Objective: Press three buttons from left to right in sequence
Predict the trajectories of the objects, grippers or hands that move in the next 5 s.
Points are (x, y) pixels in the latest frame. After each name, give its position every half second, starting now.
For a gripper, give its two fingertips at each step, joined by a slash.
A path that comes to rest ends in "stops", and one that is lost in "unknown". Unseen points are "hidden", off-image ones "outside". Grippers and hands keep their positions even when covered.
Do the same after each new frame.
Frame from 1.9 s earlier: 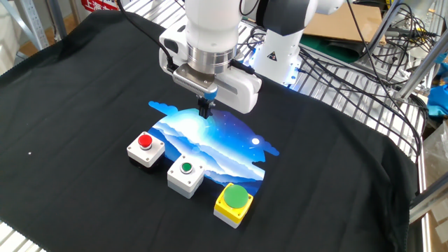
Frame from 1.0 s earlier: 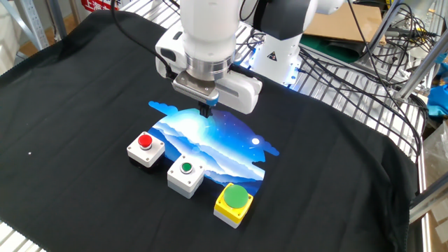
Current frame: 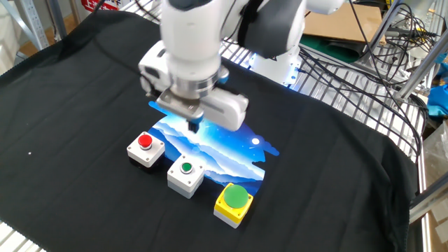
gripper: (194, 130)/(194, 130) (179, 138)/(179, 138) (164, 136)/(164, 136) (145, 135)/(145, 135) (147, 145)/(147, 145) (148, 145)/(148, 145) (148, 140)/(148, 140) (154, 143)/(154, 143) (171, 152)/(171, 152) (170, 151)/(170, 151) (152, 143)/(153, 143)

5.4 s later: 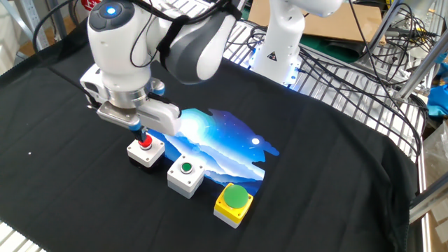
gripper: (142, 140)/(142, 140) (150, 145)/(150, 145) (150, 145)/(150, 145) (149, 145)/(149, 145) (149, 143)/(149, 143) (137, 136)/(137, 136) (139, 132)/(139, 132) (144, 128)/(144, 128) (143, 134)/(143, 134) (144, 138)/(144, 138) (143, 139)/(143, 139)

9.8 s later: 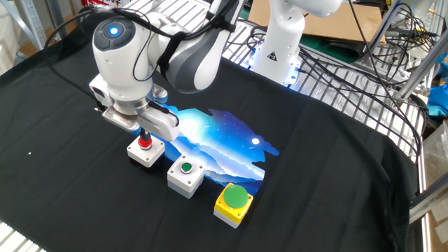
gripper: (146, 140)/(146, 140) (149, 135)/(149, 135) (159, 137)/(159, 137) (168, 143)/(168, 143) (171, 145)/(171, 145) (174, 144)/(174, 144) (173, 144)/(173, 144) (173, 144)/(174, 144) (175, 144)/(175, 144) (179, 149)/(179, 149) (178, 149)/(178, 149)

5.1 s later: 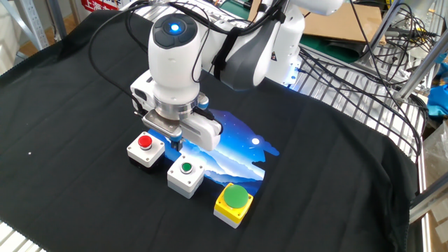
gripper: (178, 149)/(178, 149) (178, 149)/(178, 149) (178, 149)/(178, 149) (163, 141)/(190, 158) (170, 148)/(195, 167) (173, 151)/(200, 169) (185, 157)/(212, 175) (185, 159)/(213, 176) (187, 162)/(215, 178) stops

